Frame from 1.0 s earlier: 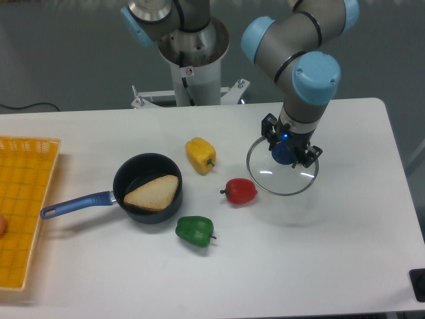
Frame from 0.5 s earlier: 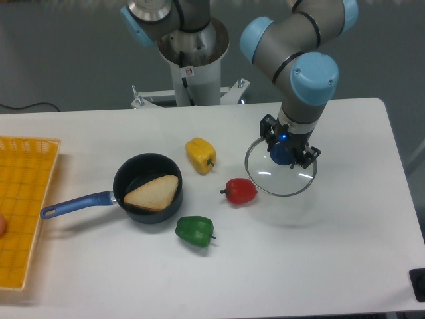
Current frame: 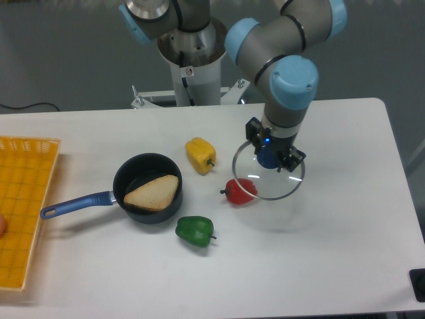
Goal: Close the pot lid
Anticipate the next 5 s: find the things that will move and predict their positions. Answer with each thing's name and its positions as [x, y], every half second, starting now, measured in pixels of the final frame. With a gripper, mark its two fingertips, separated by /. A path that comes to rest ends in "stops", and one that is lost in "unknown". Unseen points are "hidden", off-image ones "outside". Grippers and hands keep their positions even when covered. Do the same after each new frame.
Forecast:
glass lid with blue knob: [268, 169] [236, 168] [200, 166] [178, 166] [161, 170] [148, 174] [143, 178] [143, 179] [145, 180] stops
gripper: [279, 168]/[260, 154] [244, 165]/[226, 151] [207, 165]/[188, 151] [186, 163]/[168, 149] [167, 169]/[150, 156] [152, 173]/[135, 161] [148, 177]/[131, 164] [148, 178]/[132, 165] [152, 178]/[135, 166] stops

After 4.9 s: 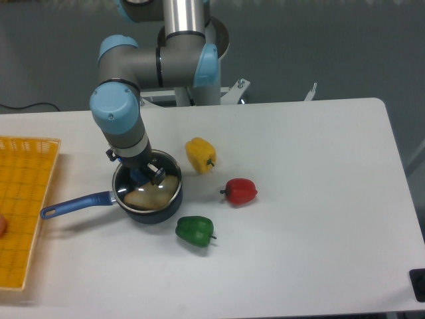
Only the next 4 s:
gripper: [153, 180]/[136, 168] [153, 181]/[136, 169] [153, 182]/[136, 170] [153, 182]/[136, 170] [155, 183]/[133, 167] [159, 184]/[131, 164] [176, 181]/[149, 160] [216, 178]/[195, 149] [265, 173]/[245, 142]

